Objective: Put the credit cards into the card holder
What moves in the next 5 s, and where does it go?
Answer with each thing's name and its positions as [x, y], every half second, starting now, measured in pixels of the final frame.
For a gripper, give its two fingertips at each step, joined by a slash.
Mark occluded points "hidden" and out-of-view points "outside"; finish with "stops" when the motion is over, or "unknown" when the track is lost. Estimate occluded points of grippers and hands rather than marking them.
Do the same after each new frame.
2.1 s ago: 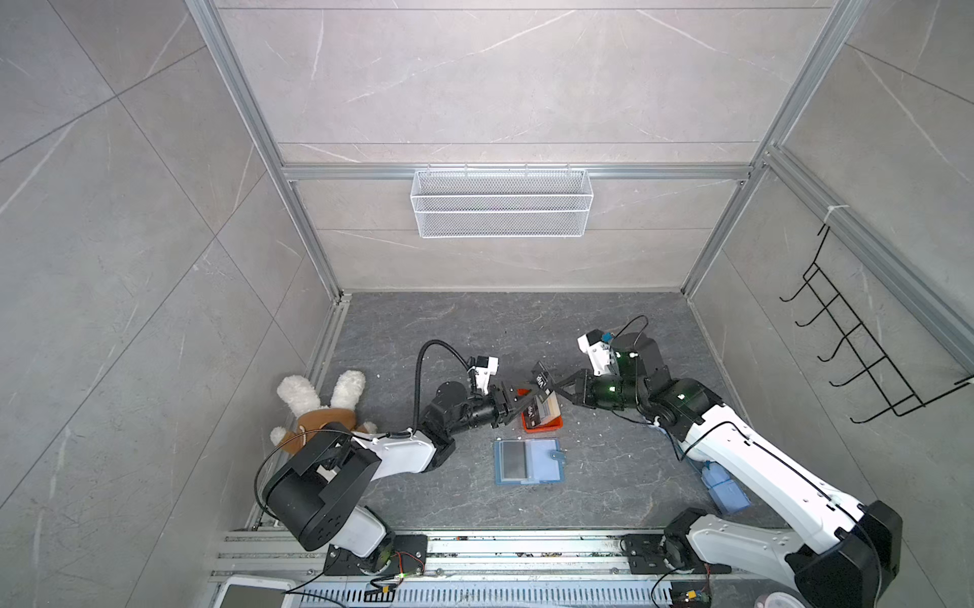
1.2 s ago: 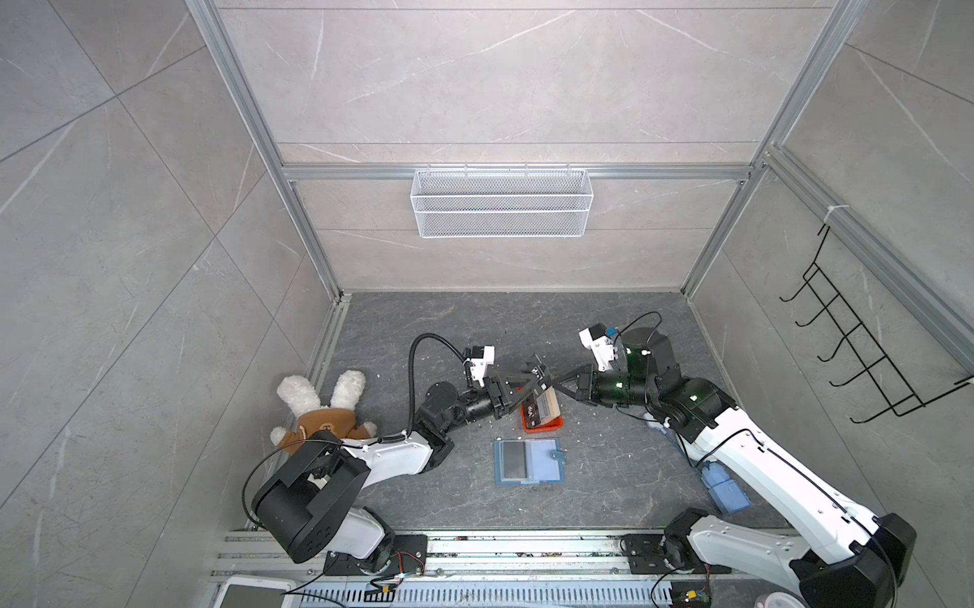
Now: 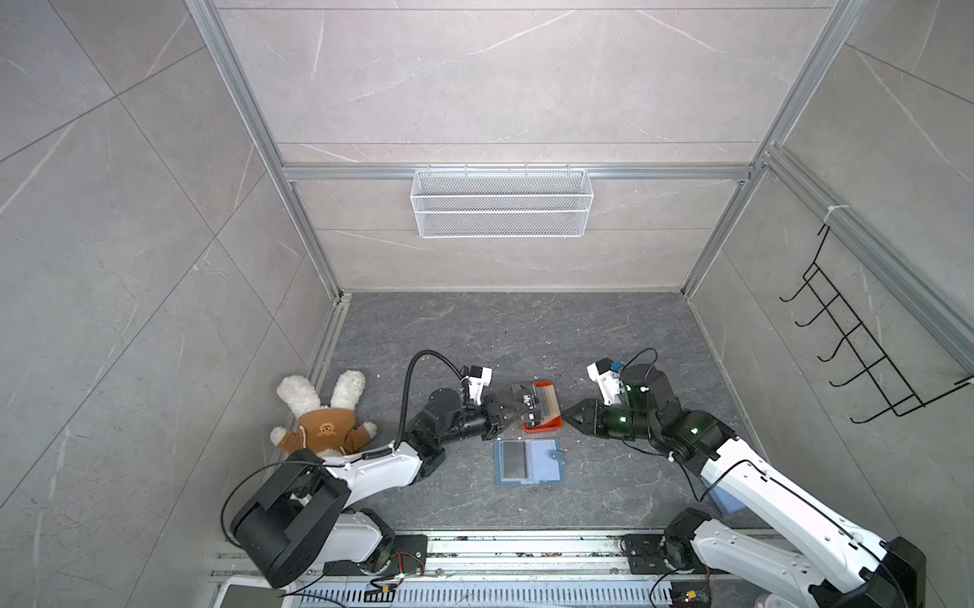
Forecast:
black credit card: [527, 400] [514, 441] [513, 454] stops
left gripper: [525, 410]/[522, 406] [510, 447]/[508, 442] [510, 461]/[508, 457] stops
right gripper: [560, 416]/[562, 412] [565, 451]/[565, 447] [563, 463]/[564, 458] [561, 467]/[561, 462] stops

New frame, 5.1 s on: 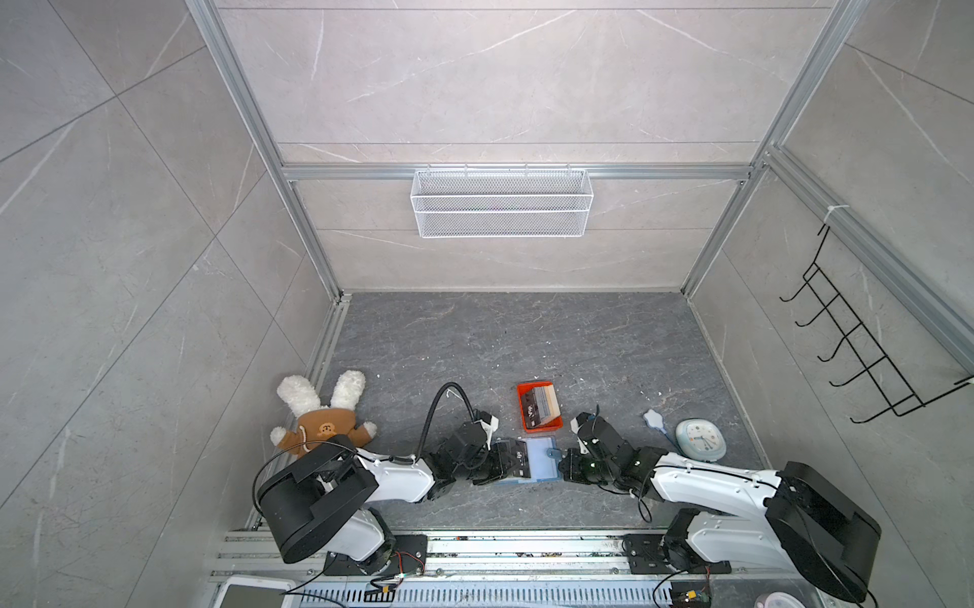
black credit card: [514, 458] [519, 458] [522, 458] [523, 458] [524, 458] [526, 459] [528, 459] [532, 459] stops
left gripper: [510, 465]/[508, 461] [514, 465]/[513, 461] [517, 465]/[516, 461] [519, 464]/[518, 460] [519, 464]/[518, 459] [519, 462]/[517, 457] [522, 458]/[521, 454] [526, 457]/[525, 452] [529, 455]/[528, 450] [525, 456]/[524, 451] [512, 458]/[510, 454]

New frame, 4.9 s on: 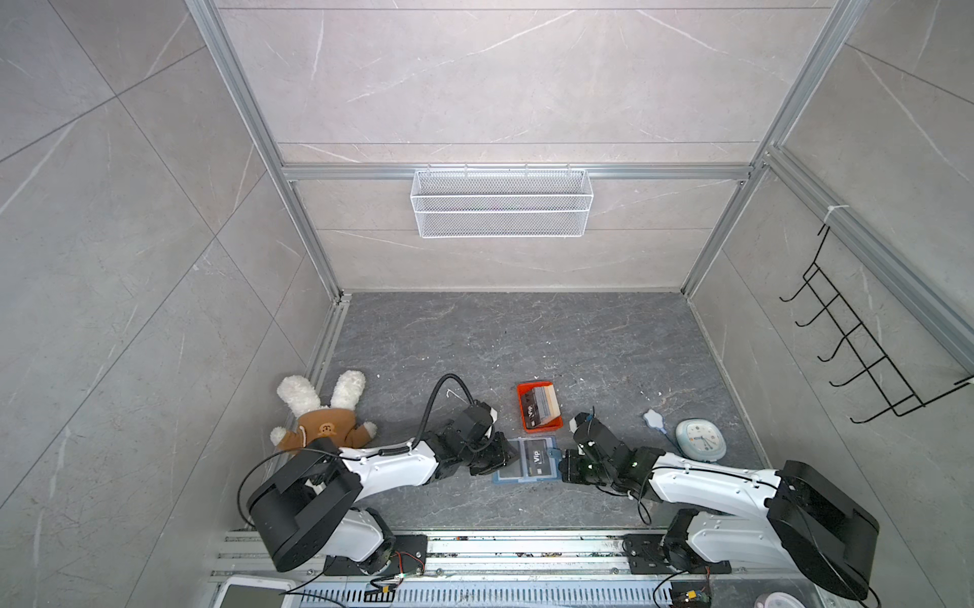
left gripper: [517, 458]/[516, 453] [489, 462]/[487, 458] [493, 466]/[492, 461] [499, 467]/[498, 462] [502, 465]/[501, 461] [507, 465]/[505, 461] [509, 463]/[507, 458] [516, 463]/[514, 458] [531, 464]/[529, 459] [545, 464]/[543, 459] [551, 466]/[549, 461]

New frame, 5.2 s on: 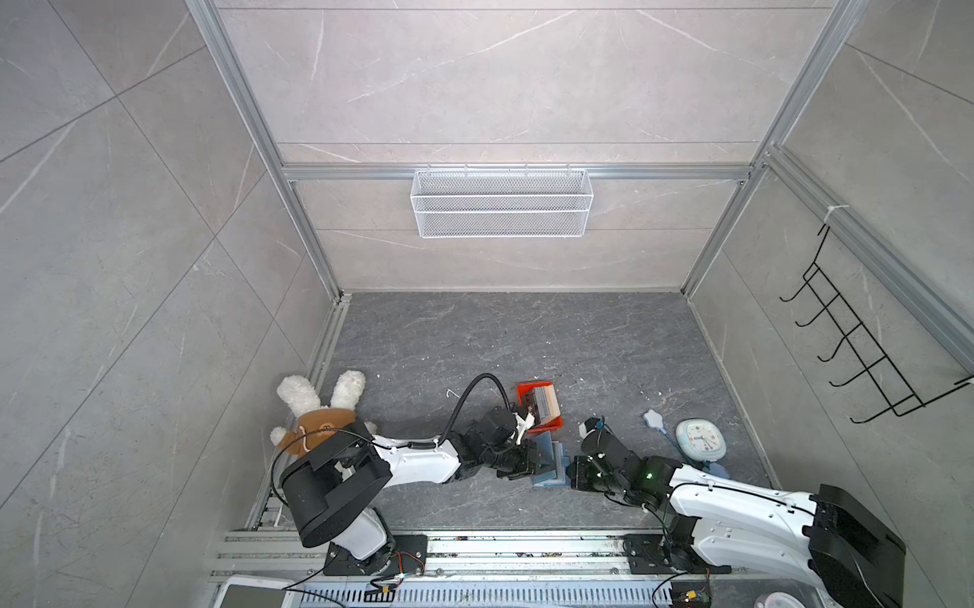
right gripper: [566, 473]/[566, 468] [565, 471]/[565, 466] [563, 464]/[563, 460] [566, 454]/[566, 450] [573, 442]/[573, 438] [571, 431]/[571, 426] [567, 435]/[567, 429] [559, 446]/[559, 440] [554, 453]/[554, 447] [551, 458]/[551, 452] [550, 460]/[550, 454]

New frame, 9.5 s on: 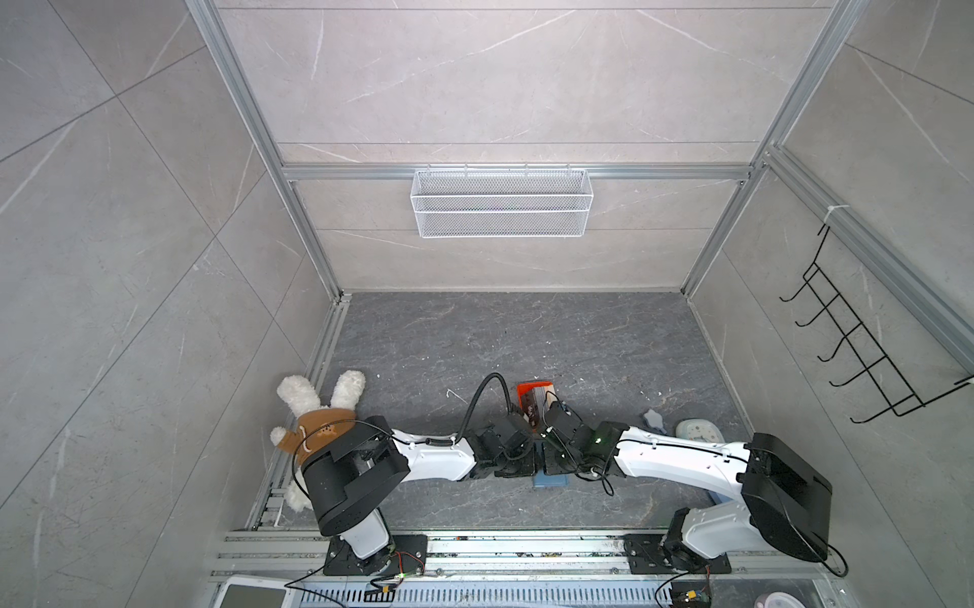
left gripper: [542, 465]/[540, 461] [542, 465]/[540, 461] [542, 465]/[540, 461] [542, 466]/[540, 461] [542, 466]/[540, 458] [538, 459]/[535, 445] [522, 447]/[519, 423] [500, 447]/[501, 416] [483, 442]/[483, 409] [463, 421]/[460, 390] [440, 401]/[435, 372]
right gripper: [545, 465]/[545, 459] [544, 466]/[544, 460] [543, 467]/[543, 461] [548, 467]/[548, 460] [555, 466]/[554, 455] [560, 462]/[555, 442] [565, 453]/[559, 424] [574, 442]/[569, 407] [575, 433]/[571, 397] [583, 413]/[583, 378] [608, 391]/[612, 361]

